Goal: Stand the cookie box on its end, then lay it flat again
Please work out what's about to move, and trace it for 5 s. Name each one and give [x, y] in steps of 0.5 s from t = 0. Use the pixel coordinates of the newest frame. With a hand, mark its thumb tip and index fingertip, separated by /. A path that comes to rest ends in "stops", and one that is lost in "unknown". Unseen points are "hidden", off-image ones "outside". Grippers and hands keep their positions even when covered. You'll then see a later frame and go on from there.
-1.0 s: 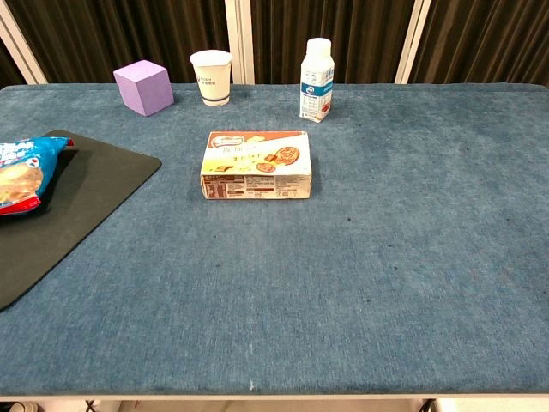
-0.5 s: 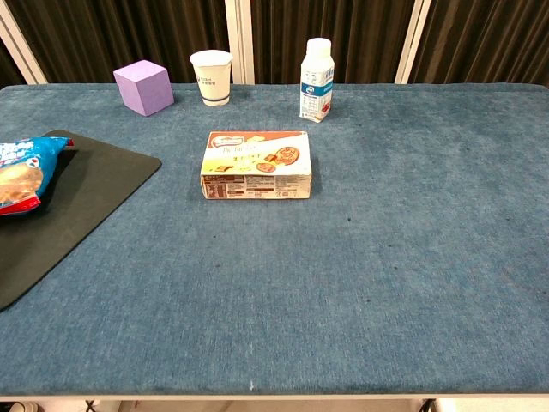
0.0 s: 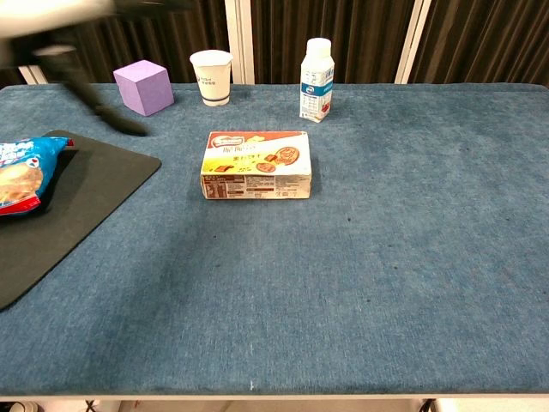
cookie box: [256, 165] [256, 165] [256, 165] [256, 166] [270, 156] [292, 137] [305, 121] [287, 129] [272, 126] [262, 123] [265, 124]
five-fingered robot hand: [145, 131]/[190, 5] [274, 174]/[313, 89] [270, 181]/[290, 114] [279, 194]/[284, 136] [296, 181]/[298, 125] [320, 139]/[312, 92] [326, 110]/[312, 70] [303, 119]/[290, 79] [279, 134]/[269, 81] [263, 132]/[258, 70] [244, 133]/[253, 56]

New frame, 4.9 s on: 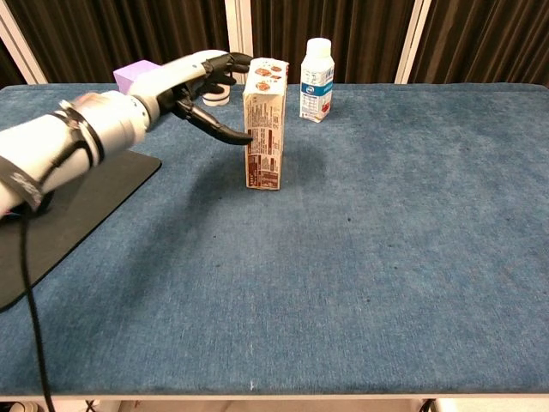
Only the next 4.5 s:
cookie box: [265, 124] [265, 124] [265, 124] [265, 124] [265, 124] [268, 110] [296, 112] [293, 132] [272, 154] [264, 162]
five-fingered robot hand: [251, 139]/[256, 63] [217, 109]/[240, 27] [234, 106]/[266, 29] [255, 114]/[281, 49] [257, 120]/[275, 64] [259, 101]/[265, 50] [279, 109]/[272, 59] [272, 137]/[265, 84] [246, 162]/[247, 94] [196, 146]/[202, 69]

